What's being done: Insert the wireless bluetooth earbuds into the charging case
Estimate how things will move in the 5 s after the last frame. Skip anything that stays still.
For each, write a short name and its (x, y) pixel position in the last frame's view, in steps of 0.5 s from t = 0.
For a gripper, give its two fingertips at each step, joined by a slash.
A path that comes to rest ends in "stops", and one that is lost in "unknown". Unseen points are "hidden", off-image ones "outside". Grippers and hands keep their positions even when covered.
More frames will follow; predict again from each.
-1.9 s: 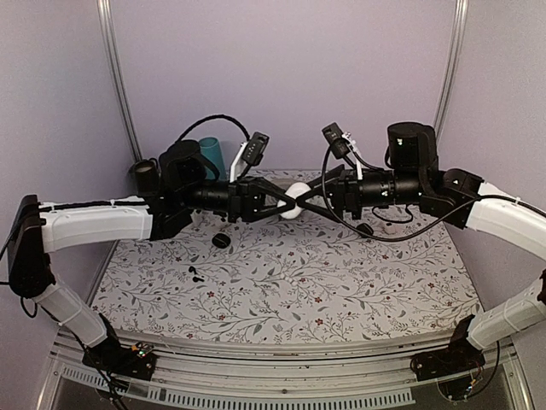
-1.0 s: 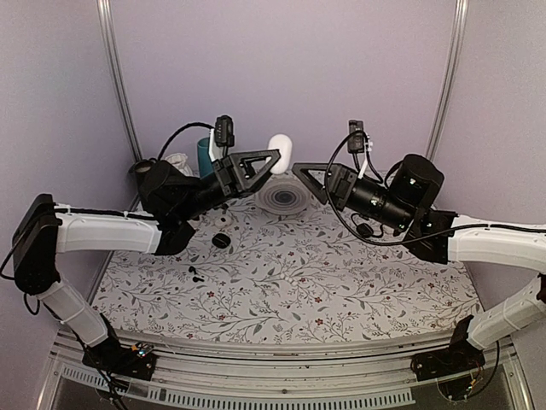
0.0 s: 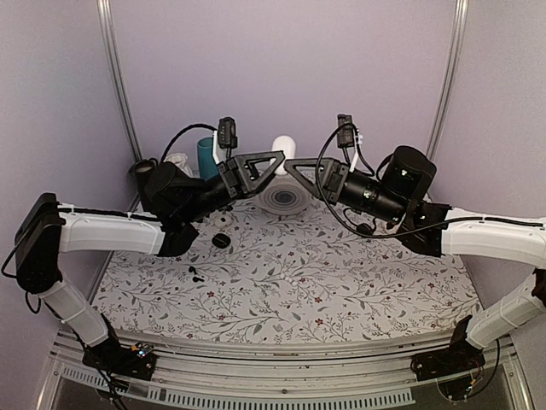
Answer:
white charging case: (283, 155) (291, 159) (298, 179) (298, 206) (294, 219) (295, 223) (295, 224) (287, 199) (281, 187) stops
robot's left gripper: (286, 158)/(284, 157) (278, 164)/(273, 165) (276, 179)/(271, 192) (284, 200)/(279, 213) (290, 214)/(285, 225) (291, 218)/(288, 227) (291, 221)/(289, 227) (280, 197)/(279, 203) (275, 186)/(274, 192) (275, 186)/(273, 193) (276, 191)/(274, 197)
robot's right gripper: (285, 165)/(287, 166) (293, 175)/(296, 174) (310, 186)/(313, 182) (306, 215)/(308, 210) (303, 224)/(304, 218) (304, 226)/(306, 221) (303, 225)/(307, 214) (305, 208)/(315, 188) (298, 192)/(309, 176) (297, 189)/(309, 174) (301, 181)/(315, 169)

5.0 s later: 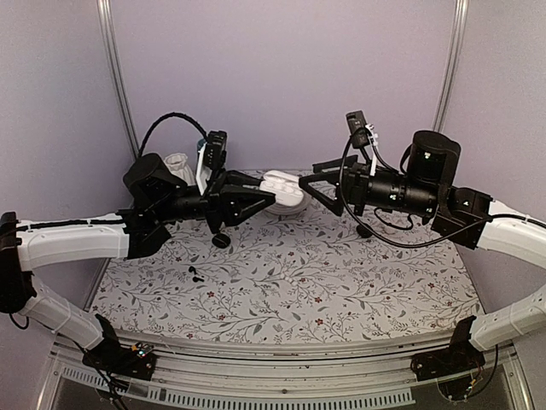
robot's left gripper: (276, 191)/(274, 197) (276, 192)/(275, 198) (276, 193)/(275, 199) (277, 192)/(276, 199) (278, 192)/(277, 203) (280, 194)/(279, 209) (280, 190)/(280, 204) (280, 192)/(280, 201) (280, 193)/(280, 201) (280, 196)/(280, 203) (273, 198)/(274, 205)
robot's right gripper: (301, 181)/(315, 169) (301, 179)/(315, 168) (296, 184)/(303, 177) (293, 184)/(294, 182) (293, 186)/(294, 184) (297, 175)/(298, 173) (295, 182)/(297, 180) (296, 182)/(298, 181) (296, 182)/(297, 180) (291, 183)/(299, 173) (288, 187)/(301, 174)

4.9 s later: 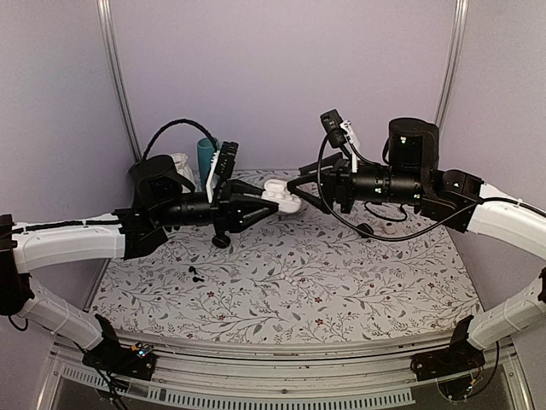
white charging case: (282, 196) (260, 185) (243, 173) (235, 172) (230, 172) (230, 173) (231, 175) stops
robot's left gripper: (276, 198)/(276, 205) (254, 190)/(256, 194) (237, 178)/(241, 181) (229, 174)/(233, 178) (225, 177)/(228, 180) (225, 177)/(229, 181) (226, 180)/(229, 184) stops
robot's right gripper: (288, 186)/(300, 173) (302, 197)/(320, 186) (303, 244)/(319, 241) (299, 271)/(309, 270) (297, 276)/(306, 274) (298, 277)/(306, 274) (294, 279)/(303, 277) (296, 276)/(305, 274) (296, 277)/(304, 275) (291, 279)/(299, 277) (290, 282)/(299, 280)

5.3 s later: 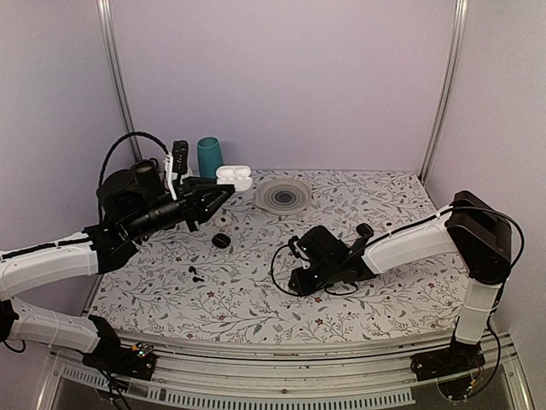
robot's right gripper: (291, 285)/(299, 282) (287, 296)/(295, 293) (288, 290)/(297, 286) (271, 291)/(278, 287) (274, 296)/(281, 292) (275, 296)/(282, 292) (276, 296)/(283, 292) (277, 296)/(284, 292) (281, 293)/(288, 289) (286, 291)/(289, 290) (296, 282)/(297, 282)

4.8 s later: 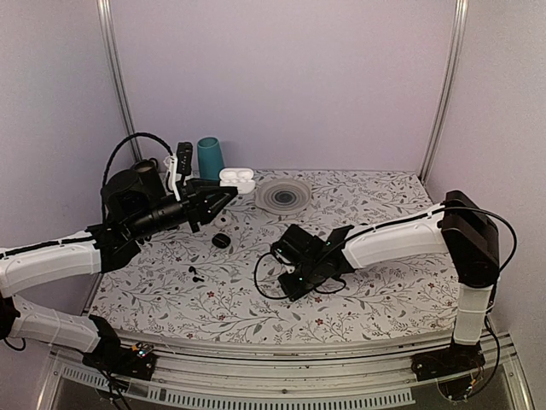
white charging case: (237, 181) (247, 189) (262, 205) (277, 223) (282, 230) (284, 234) (284, 236) (285, 237) (286, 231) stops
white earbud: hidden hidden (306, 228) (281, 209) (273, 222) (275, 225) hidden hidden (280, 225) stops
robot's left gripper: (232, 185)/(235, 189) (242, 193)/(244, 198) (255, 207)/(254, 214) (269, 223)/(267, 231) (277, 230)/(275, 238) (280, 235)/(278, 243) (280, 237)/(278, 244) (281, 236)/(279, 244) (282, 232)/(280, 240) stops
robot's right gripper: (288, 289)/(290, 288) (304, 260)/(305, 260) (309, 226)/(310, 225) (286, 207)/(287, 206) (273, 225)/(274, 224) (279, 225)/(279, 224) (276, 231)/(276, 229) (275, 231)/(278, 225) (276, 228)/(281, 219) (282, 211)/(283, 209) (279, 217)/(280, 216)

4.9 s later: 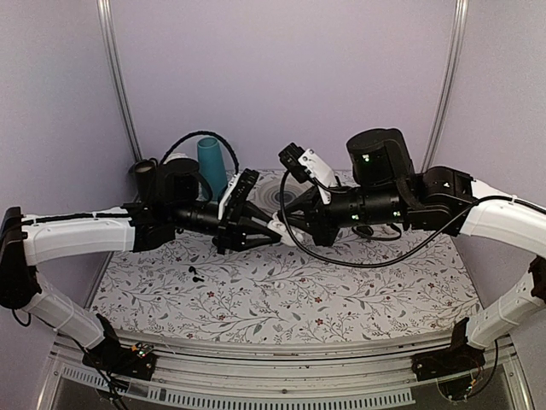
white charging case: (286, 229) (284, 228) (283, 229) (282, 229) (278, 229) (277, 229) (276, 223) (263, 209) (233, 180) (226, 176) (225, 176)
white earbud: (279, 225) (277, 225) (274, 225) (273, 225) (270, 226) (268, 226) (268, 221) (255, 208) (226, 180) (220, 176) (218, 176)
robot's left gripper: (281, 230)/(280, 238) (280, 229)/(279, 237) (280, 229)/(279, 237) (276, 231)/(276, 238) (274, 230)/(273, 238) (271, 230)/(271, 237) (271, 223)/(271, 232) (258, 213)/(260, 220) (228, 184)/(232, 189) (221, 181)/(225, 186) (221, 181)/(225, 186)
robot's right gripper: (279, 217)/(280, 216) (278, 219)/(279, 218) (277, 222)/(278, 221) (274, 224)/(275, 222) (271, 224)/(271, 223) (269, 223)/(270, 222) (274, 213)/(276, 210) (293, 193)/(298, 188) (288, 240)/(300, 233) (273, 285)/(283, 277) (268, 287)/(277, 281)

